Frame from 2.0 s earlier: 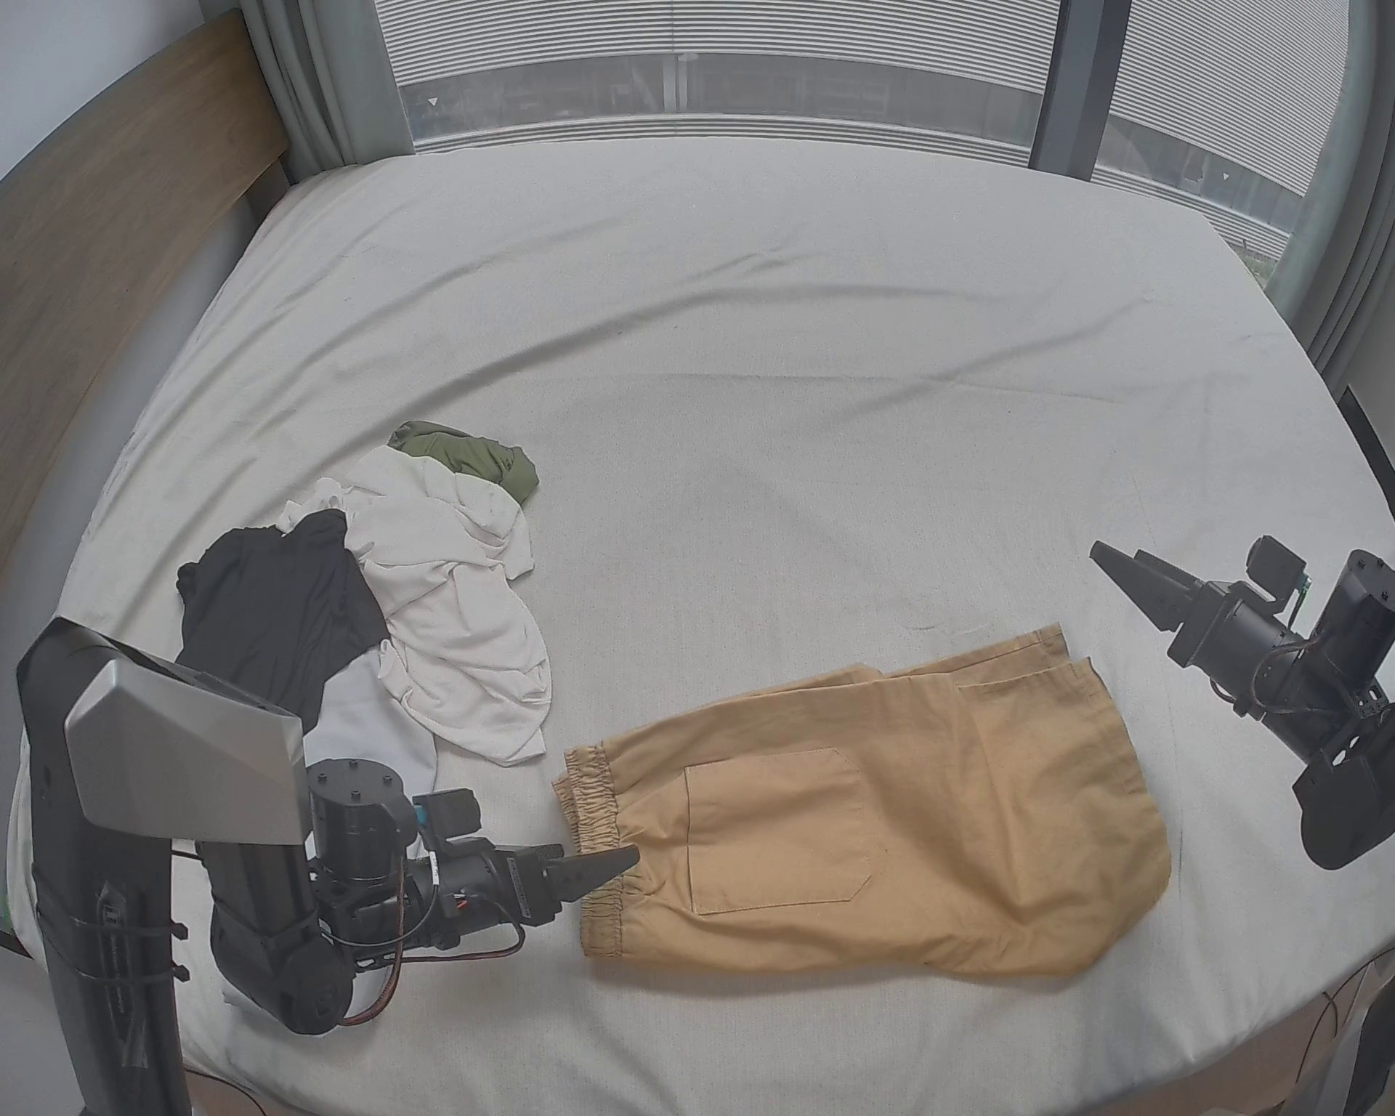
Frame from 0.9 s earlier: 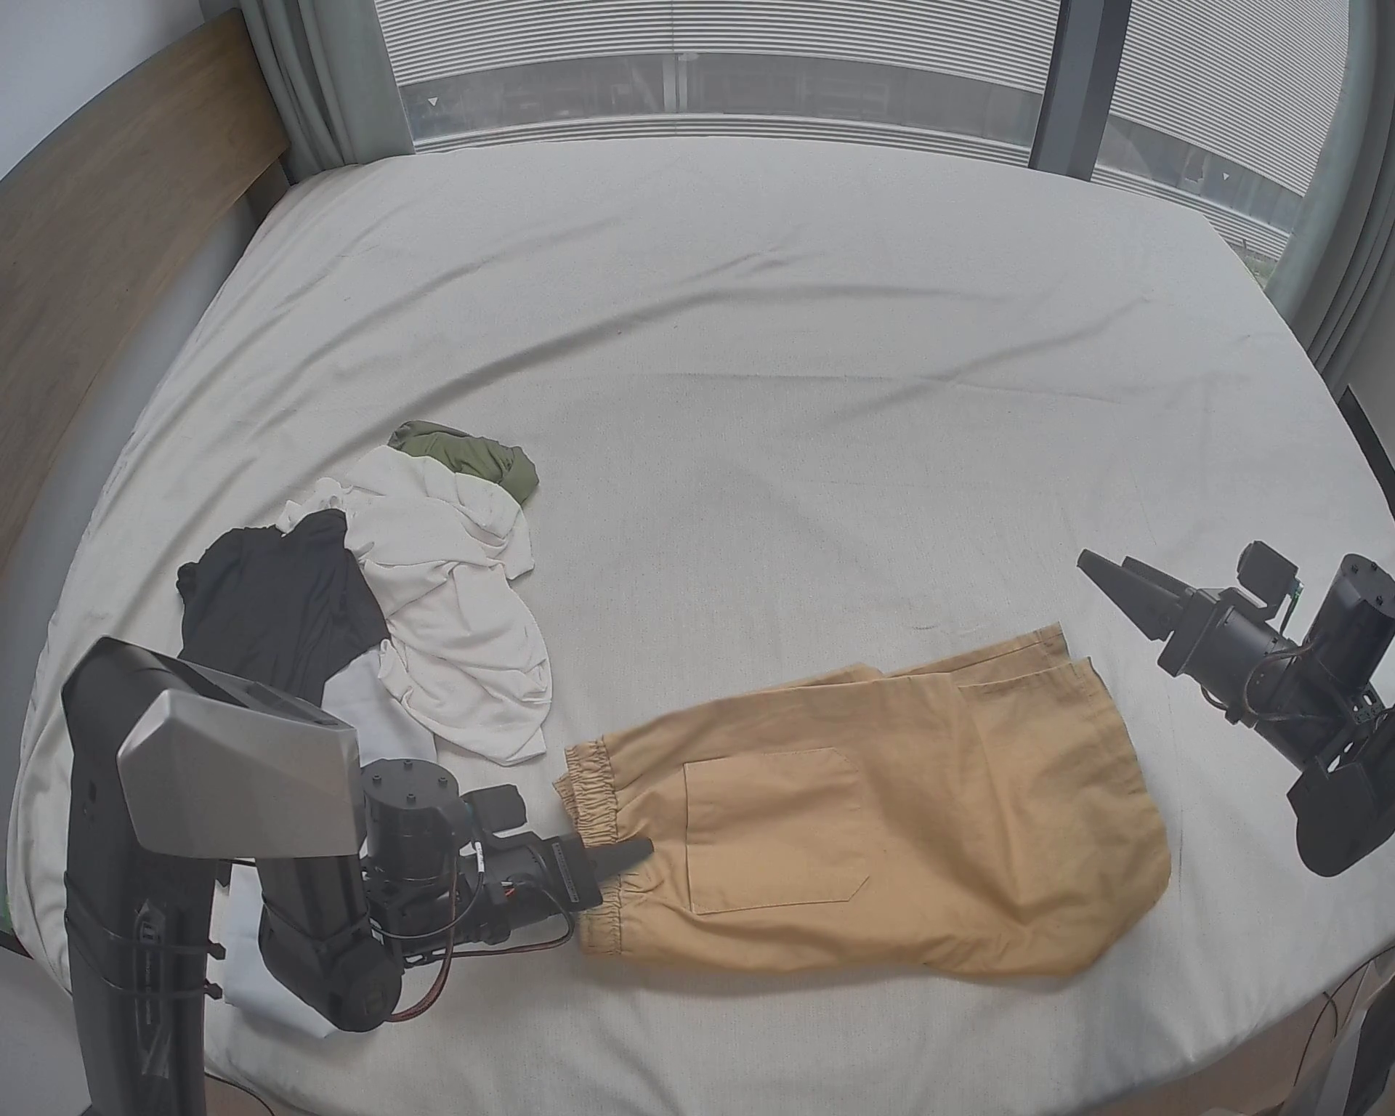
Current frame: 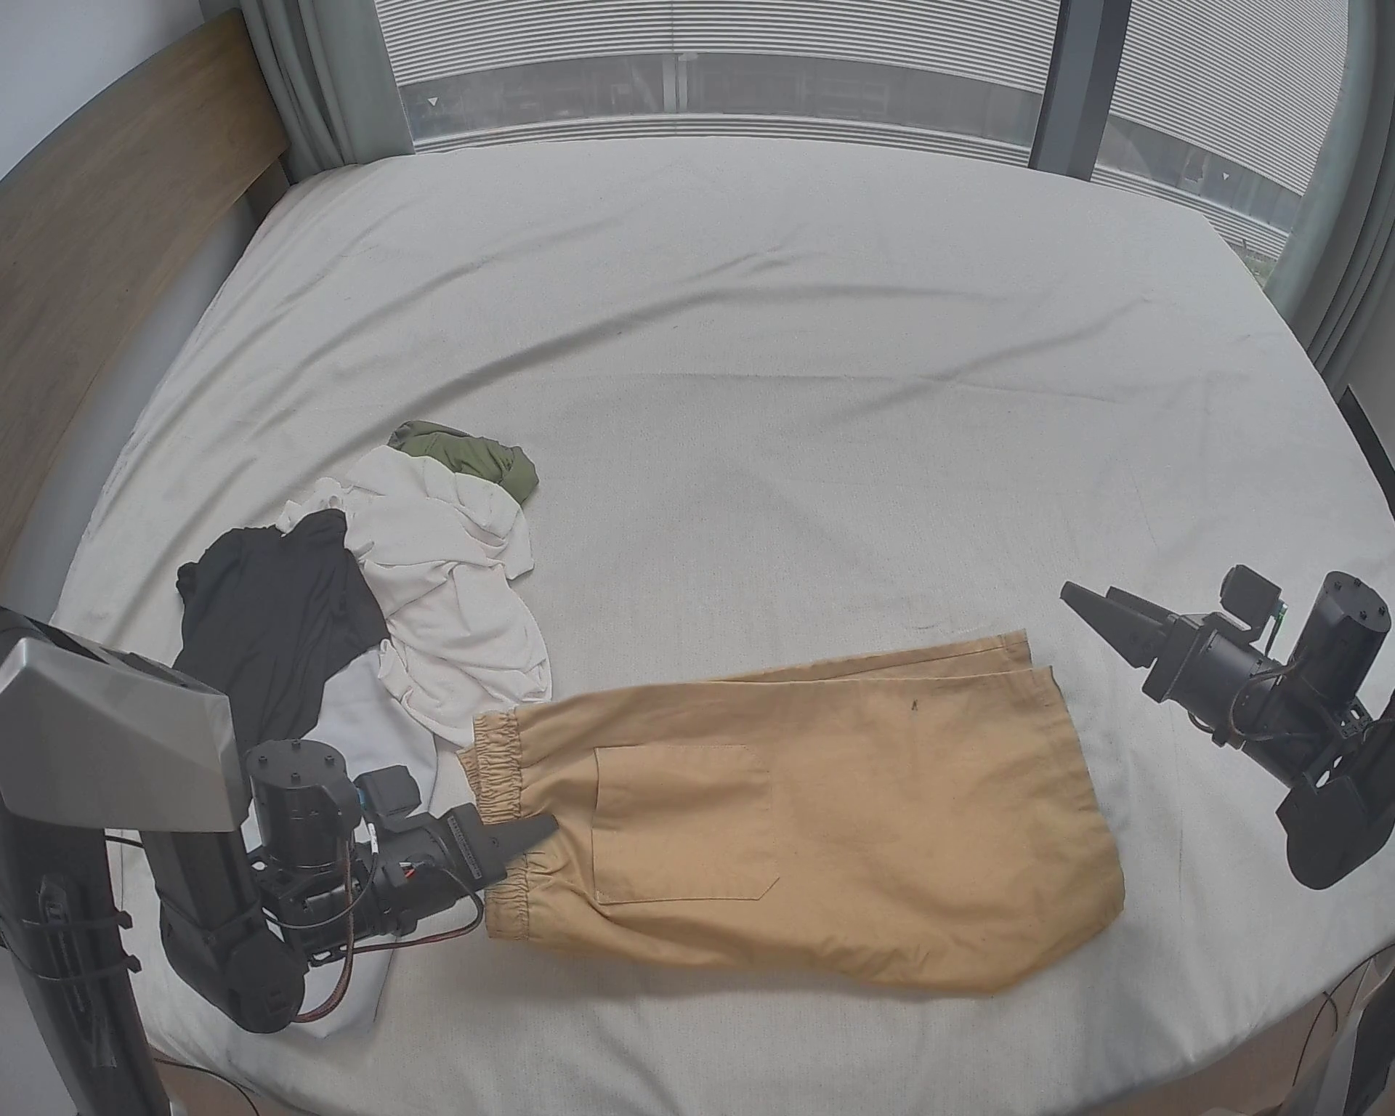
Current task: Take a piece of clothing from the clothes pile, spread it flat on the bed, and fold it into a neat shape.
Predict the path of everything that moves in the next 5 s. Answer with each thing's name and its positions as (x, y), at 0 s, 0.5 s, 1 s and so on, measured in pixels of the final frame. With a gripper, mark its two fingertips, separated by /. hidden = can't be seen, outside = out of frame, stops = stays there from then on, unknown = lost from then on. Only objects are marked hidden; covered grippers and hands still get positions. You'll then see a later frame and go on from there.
tan shorts: (817, 822) (782, 828) (754, 833) (745, 820) (785, 810) (832, 804) (861, 810) (878, 815) (890, 819) (898, 823) (905, 827)
robot's left gripper: (539, 826)/(547, 821) (501, 839)/(510, 834) (474, 832)/(483, 827) (485, 792)/(494, 788) (572, 753)/(581, 750) (699, 731)/(711, 729) (792, 731)/(803, 729) (875, 774)/(887, 772) (948, 787)/(960, 784) (977, 810)/(989, 807) (934, 796)/(1008, 777)
robot's right gripper: (1070, 584)/(1113, 588) (1064, 592)/(1108, 596) (1058, 597)/(1102, 600) stops

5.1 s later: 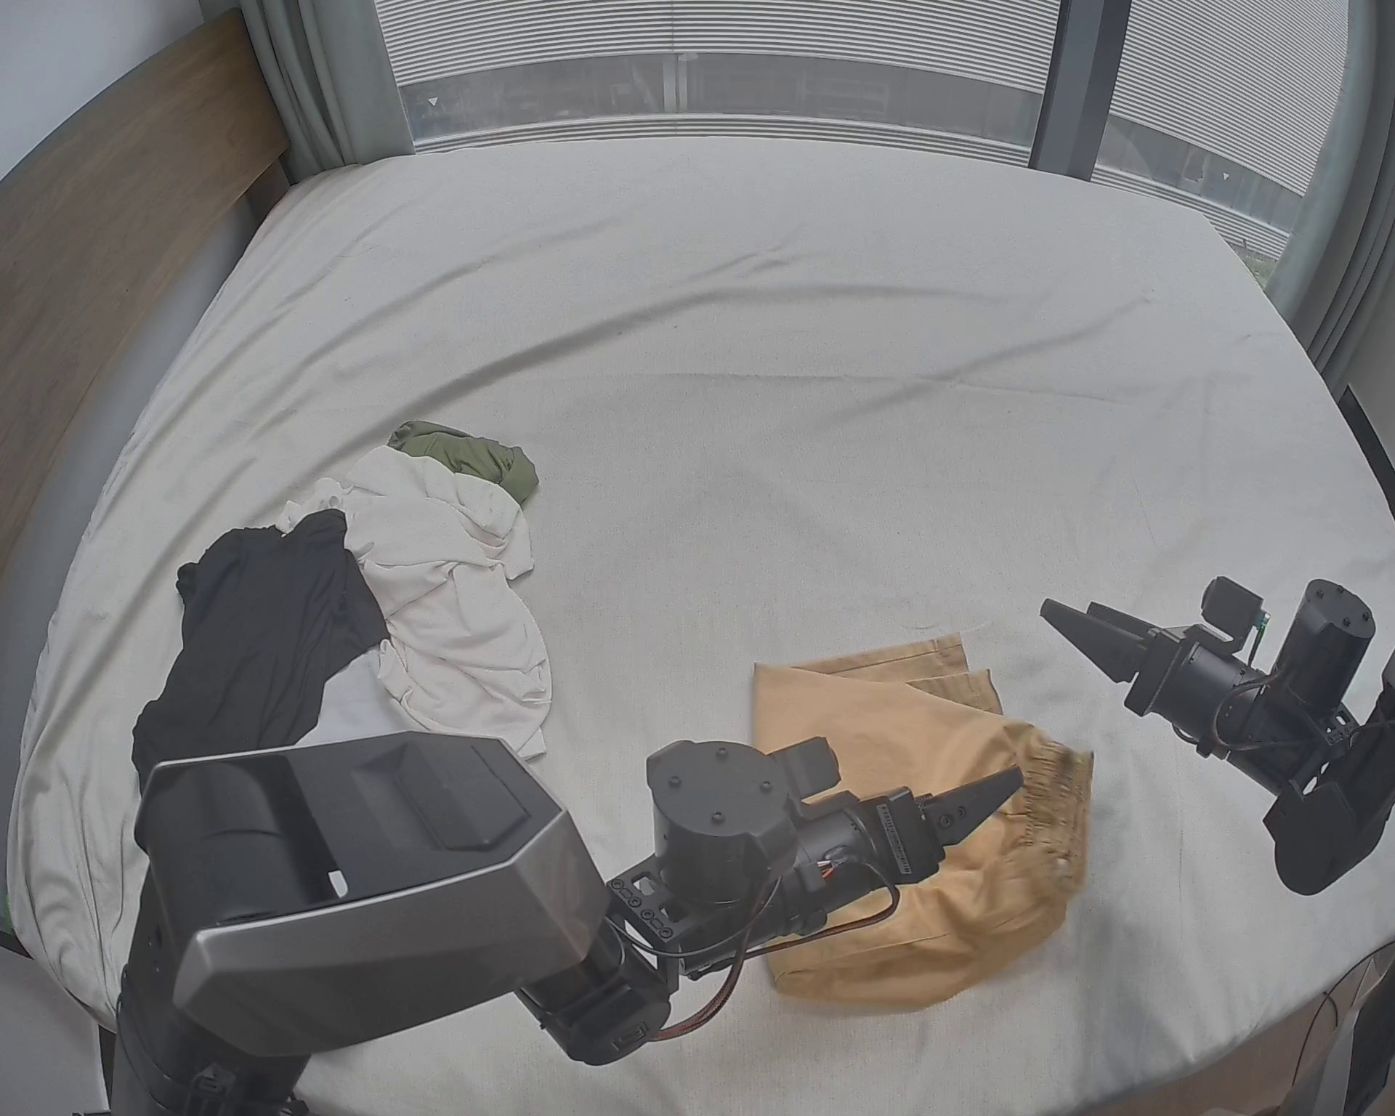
robot's left gripper: (928, 796)/(1016, 774) (837, 754)/(933, 734) (572, 660)/(643, 632) (422, 623)/(479, 607) (396, 716)/(463, 754) (406, 753)/(475, 797) (409, 764)/(478, 809) (410, 766)/(479, 812) (410, 769)/(479, 815) (412, 772)/(481, 818) (403, 748)/(473, 799)
robot's right gripper: (1050, 600)/(1095, 602) (1046, 606)/(1091, 606) (1035, 618)/(1084, 616) (1039, 631)/(1088, 629) (1061, 704)/(1117, 692) (1050, 834)/(1112, 808) (1025, 883)/(1086, 861) (974, 888)/(1028, 876) (953, 904)/(1005, 895) (969, 901)/(980, 899) (967, 842)/(975, 840)

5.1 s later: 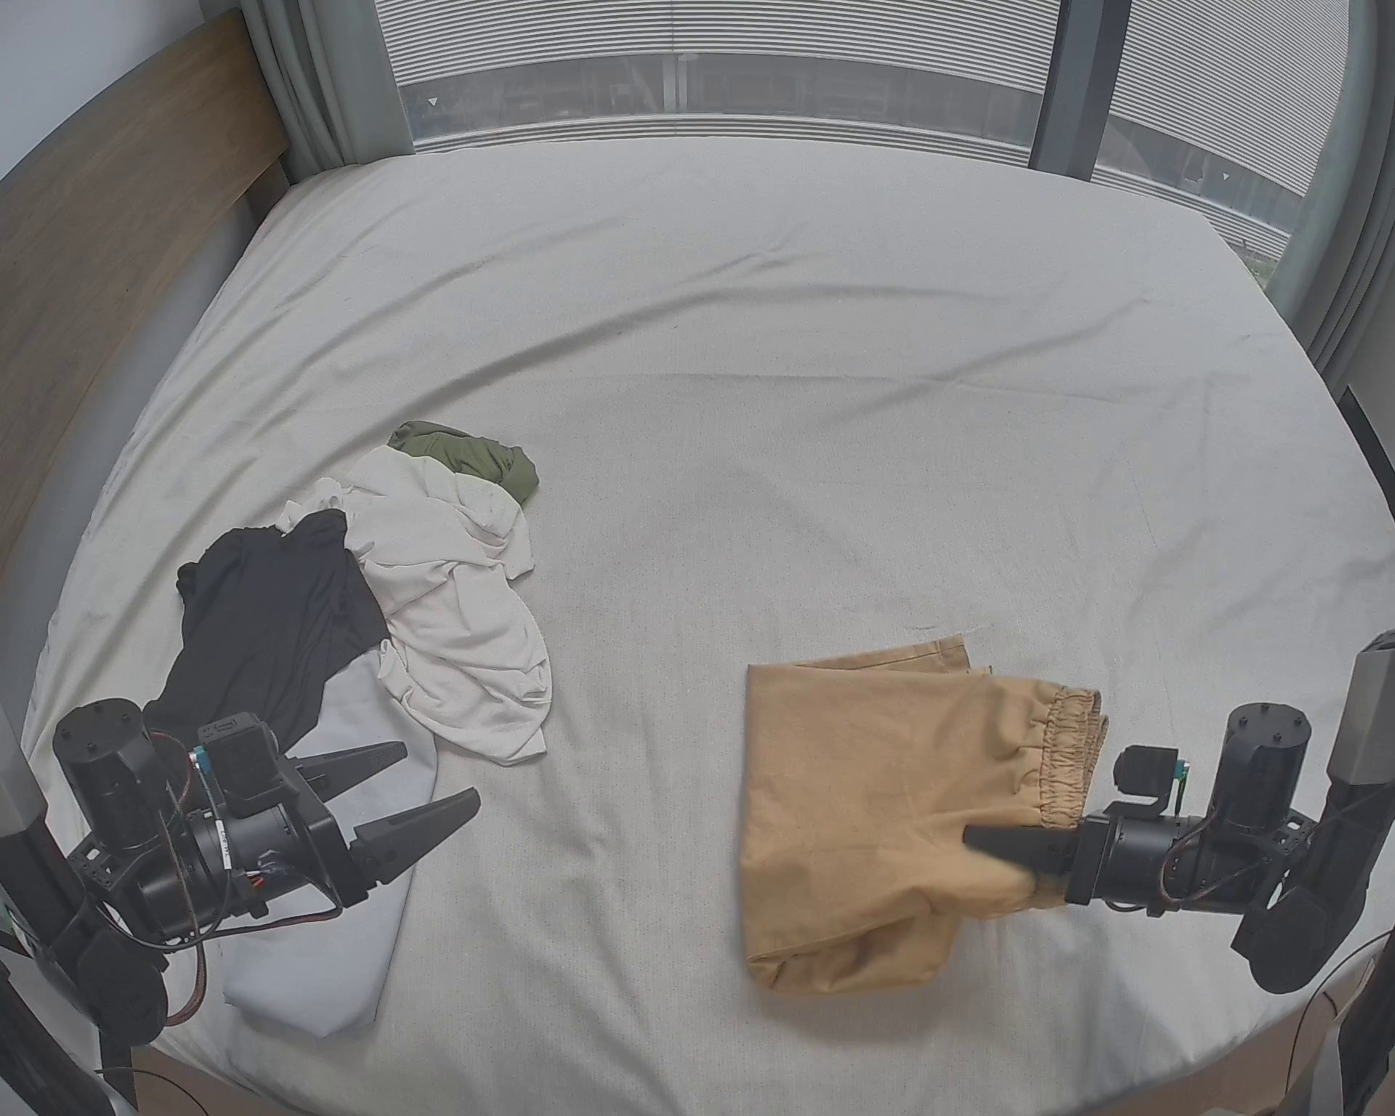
tan shorts: (898, 809) (915, 732) (913, 680) (878, 538) (850, 471) (821, 404) (802, 392) (798, 462) (806, 501) (815, 522) (820, 525)
robot's left gripper: (402, 748)/(472, 799) (403, 749)/(472, 801) (403, 750)/(472, 802) (405, 752)/(474, 803) (407, 753)/(476, 804) (410, 757)/(479, 809) (416, 766)/(485, 817) (419, 770)/(488, 821) (423, 767)/(492, 819) (431, 764)/(499, 813) (429, 748)/(484, 803)
robot's right gripper: (971, 812)/(978, 810) (984, 698)/(989, 697) (972, 614)/(976, 615) (941, 446)/(944, 456) (903, 343)/(909, 356) (867, 302)/(874, 314) (843, 291)/(850, 303) (845, 428)/(853, 438) (859, 515)/(873, 527) (868, 595)/(917, 625) (989, 619)/(1032, 638)

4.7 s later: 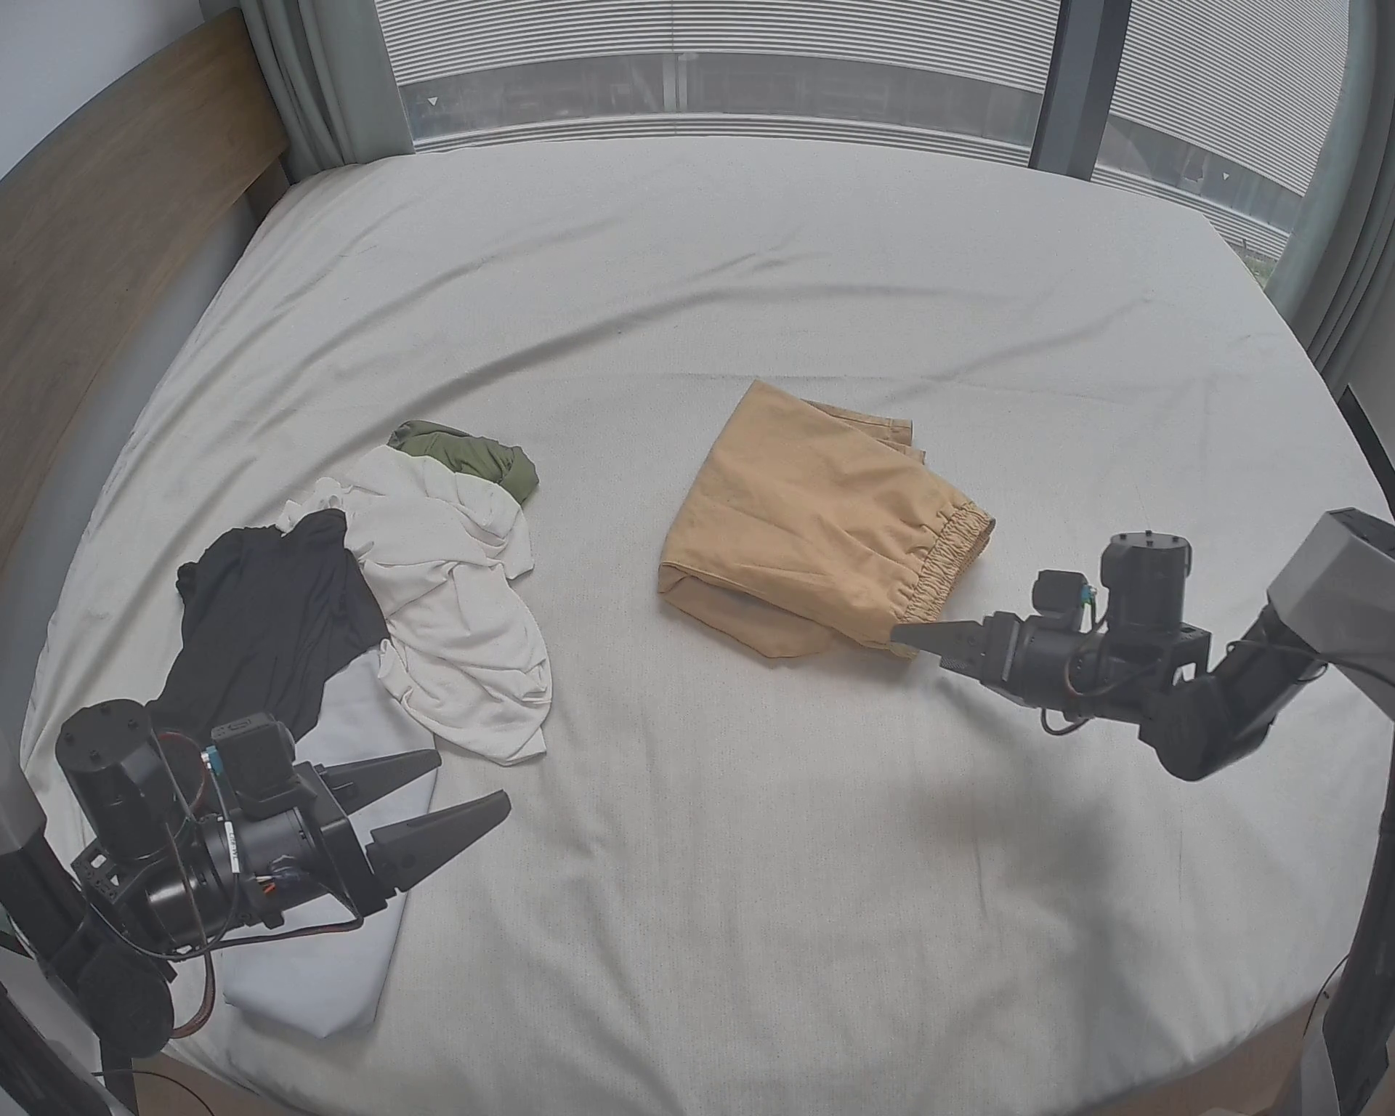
robot's left gripper: (436, 751)/(501, 798) (413, 755)/(461, 825) (342, 830)/(390, 948) (208, 887)/(254, 1006) (151, 880)/(189, 1005) (135, 908)/(181, 1029) (85, 938)/(185, 1005) (62, 933)/(163, 991) stops
robot's right gripper: (904, 632)/(953, 657) (1066, 608)/(1097, 623) (1291, 652)/(1269, 636) outside outside (1356, 950)/(1385, 867) (1342, 904)/outside (1331, 916)/outside (1309, 940)/(1385, 881) (1300, 955)/(1382, 870) (1309, 938)/(1382, 887)

